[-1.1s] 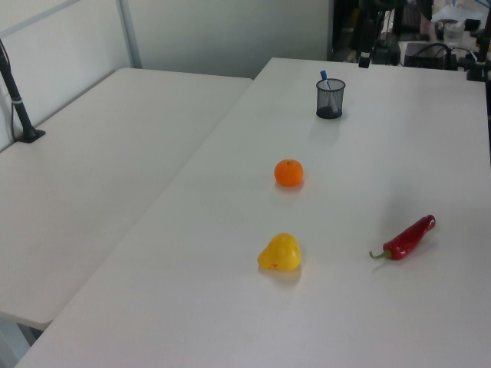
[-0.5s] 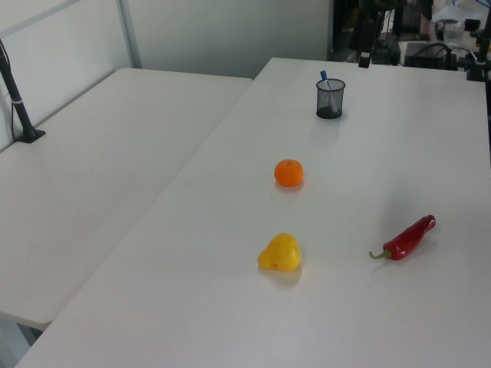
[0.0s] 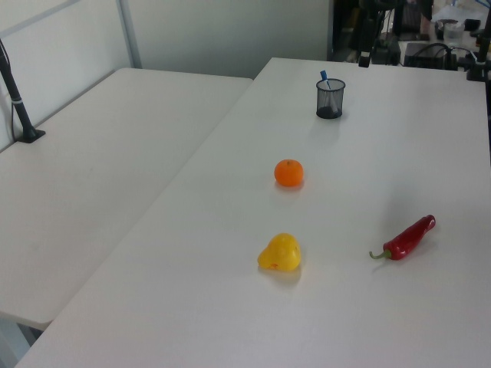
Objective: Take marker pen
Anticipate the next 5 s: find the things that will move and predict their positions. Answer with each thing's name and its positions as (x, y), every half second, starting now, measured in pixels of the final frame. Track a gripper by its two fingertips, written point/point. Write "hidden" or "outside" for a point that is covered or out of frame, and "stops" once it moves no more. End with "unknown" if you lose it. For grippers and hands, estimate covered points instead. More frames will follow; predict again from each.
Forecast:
blue and white marker pen: (329, 92) (329, 92) (329, 92) (329, 92) (329, 92) (329, 92) (329, 92) (329, 92) (328, 92) (328, 86) (329, 70)
gripper: (370, 52)/(363, 65) (371, 48)/(363, 61) (362, 25)/(349, 36) (353, 12)/(335, 20) (346, 29)/(332, 36) (336, 45)/(322, 50) (331, 63)/(316, 67) (329, 73)/(314, 77) (326, 76)/(314, 79) (321, 75)/(317, 77) (323, 53)/(319, 54)

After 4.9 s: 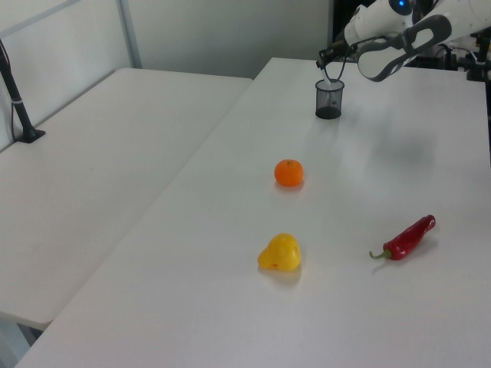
blue and white marker pen: (328, 80) (332, 44) (337, 30) (360, 55) (377, 99) (370, 145) (353, 175) (343, 191) (340, 197) (339, 199) (338, 202)
gripper: (322, 64)/(318, 65) (329, 22)/(325, 22) (330, 5)/(326, 6) (341, 32)/(337, 33) (353, 87)/(351, 89) (344, 139)/(342, 142) (328, 167)/(326, 170) (318, 183)/(317, 187) (321, 174)/(313, 188) (328, 139)/(319, 154) (373, 75)/(364, 88)

